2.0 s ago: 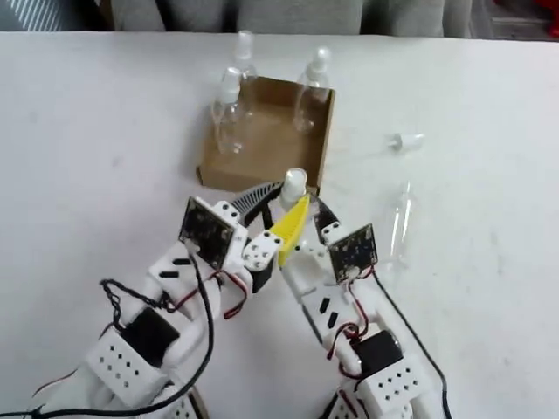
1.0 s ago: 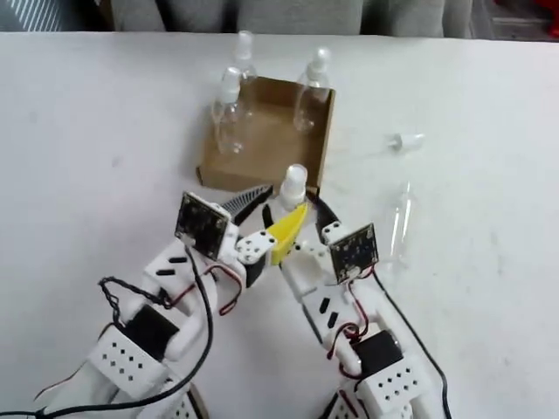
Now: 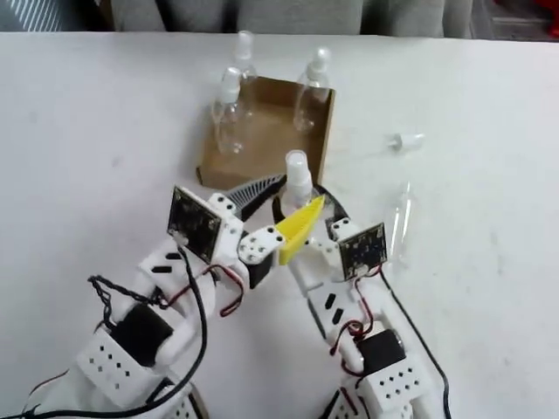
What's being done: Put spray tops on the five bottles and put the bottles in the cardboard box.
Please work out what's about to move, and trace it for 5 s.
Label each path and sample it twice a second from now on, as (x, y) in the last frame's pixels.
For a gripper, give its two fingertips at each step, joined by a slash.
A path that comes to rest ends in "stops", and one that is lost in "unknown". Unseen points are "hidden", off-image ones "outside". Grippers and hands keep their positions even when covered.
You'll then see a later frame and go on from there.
clear spray bottle: (299, 196) (299, 198) (300, 200) (300, 202) (300, 201) (311, 195) (337, 172) (340, 135) (322, 105) (308, 101) (302, 106)
left gripper: (286, 175)/(325, 195) (291, 172)/(330, 192) (296, 169)/(334, 189) (300, 167)/(339, 186) (302, 151)/(342, 172) (278, 149)/(309, 166) (221, 164)/(234, 171) (185, 186)/(189, 188) (176, 201)/(179, 203) stops
right gripper: (277, 196)/(314, 183) (277, 196)/(315, 183) (278, 196)/(316, 183) (279, 196)/(317, 183) (279, 196)/(318, 183) (285, 193)/(329, 180) (308, 164)/(361, 161) (311, 124)/(362, 124) (296, 97)/(339, 94) (285, 96)/(324, 89) (280, 98)/(319, 90)

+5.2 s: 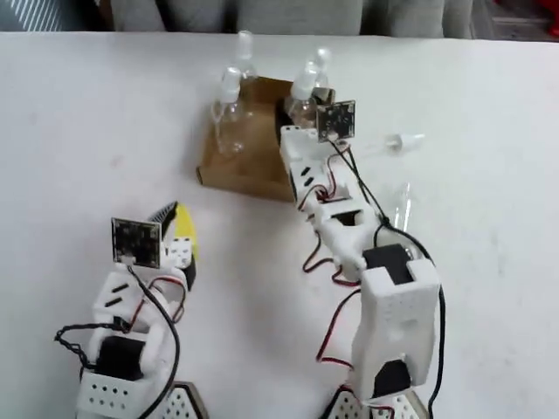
clear spray bottle: (300, 107) (301, 110) (301, 111) (301, 111) (308, 112) (311, 118) stops
clear spray bottle: (312, 92) (314, 88) (314, 86) (314, 86) (320, 80) (314, 89) stops
right gripper: (279, 99)/(319, 91) (281, 102)/(319, 93) (282, 103)/(320, 93) (282, 103)/(320, 93) (286, 104)/(326, 93) (290, 103)/(335, 95) (282, 110)/(346, 107) (285, 108)/(355, 108) (296, 113)/(377, 107) (355, 133)/(445, 144) (379, 149)/(456, 159)

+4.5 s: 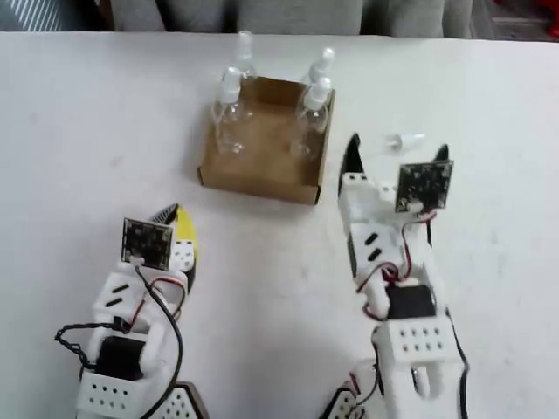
white spray top with tube: (398, 143) (398, 143) (398, 143) (398, 143) (398, 143) (400, 142) (408, 131) (419, 107) (392, 85) (344, 149) (304, 222)
right gripper: (355, 133)/(445, 144) (379, 149)/(456, 159) (402, 166)/(467, 175) (395, 134)/(445, 146) (393, 127)/(430, 149) (396, 131)/(418, 151) (407, 120)/(420, 136) (419, 94)/(432, 111) (390, 68)/(406, 82) (338, 136)/(357, 140) (295, 214)/(315, 211)

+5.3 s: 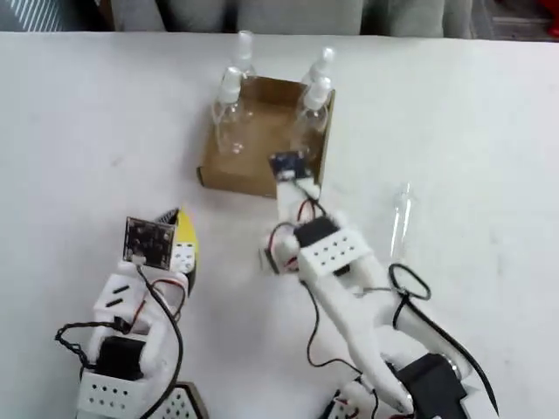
white spray top with tube: (287, 260) (287, 265) (286, 266) (286, 266) (286, 266) (286, 266) (285, 264) (280, 263) (276, 265) (273, 266) (254, 258)
left gripper: (177, 208)/(181, 209) (177, 211)/(182, 212) (177, 212)/(182, 214) (186, 210)/(193, 212) (234, 231)/(250, 232) (270, 251)/(307, 251) (272, 248)/(302, 247) (270, 249)/(300, 249) (266, 255)/(297, 255) (264, 258)/(290, 259) (245, 251)/(265, 251)
right gripper: (276, 254)/(297, 250) (275, 259)/(298, 253) (339, 241)/(377, 238) (393, 239)/(439, 245) (413, 244)/(459, 255) (425, 248)/(472, 262) (425, 247)/(472, 262) (425, 247)/(472, 262) (425, 247)/(472, 262) (425, 247)/(472, 262) (432, 225)/(481, 241)

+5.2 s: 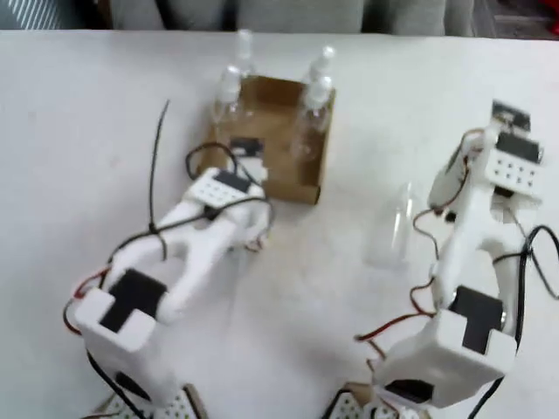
clear bottle without top: (393, 227) (393, 227) (393, 227) (393, 227) (393, 227) (393, 227) (390, 227) (390, 227) (390, 227) (392, 226) (399, 203)
right gripper: (437, 210)/(487, 228) (397, 189)/(449, 207) (394, 192)/(441, 213) (390, 196)/(437, 216) (385, 204)/(432, 224) (382, 213)/(428, 227) (374, 206)/(419, 215) (373, 207)/(414, 214) (376, 209)/(423, 218) (375, 213)/(418, 223) (379, 191)/(422, 200)

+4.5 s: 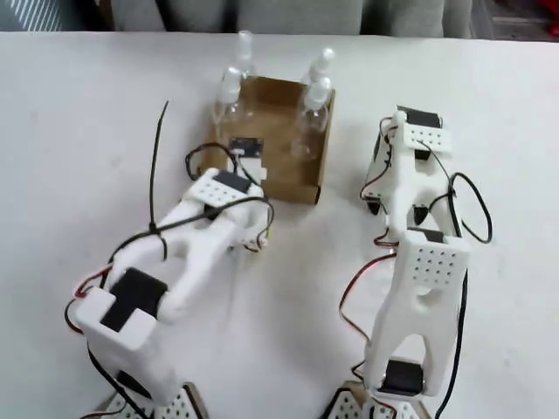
white spray top with tube: (240, 253) (240, 253) (240, 253) (240, 253) (240, 253) (241, 252) (241, 252) (229, 243) (212, 171) (213, 82) (266, 79)
clear bottle without top: (392, 226) (399, 203) (406, 181) (414, 161) (416, 147) (390, 156) (346, 171) (326, 192) (320, 197) (306, 203) (281, 216)
left gripper: (231, 245)/(252, 246) (231, 245)/(252, 246) (231, 245)/(252, 246) (231, 245)/(252, 246) (231, 245)/(252, 246) (231, 244)/(252, 245) (231, 244)/(252, 245) (218, 233)/(241, 234) (199, 159)/(228, 161) (197, 63)/(235, 69) (245, 57)/(291, 64)
right gripper: (375, 213)/(418, 223) (379, 191)/(422, 200) (384, 170)/(427, 177) (393, 150)/(437, 156) (395, 133)/(439, 139) (366, 131)/(409, 137) (319, 150)/(361, 145) (303, 169)/(336, 163) (298, 176)/(331, 172) (281, 184)/(317, 177) (252, 208)/(284, 189)

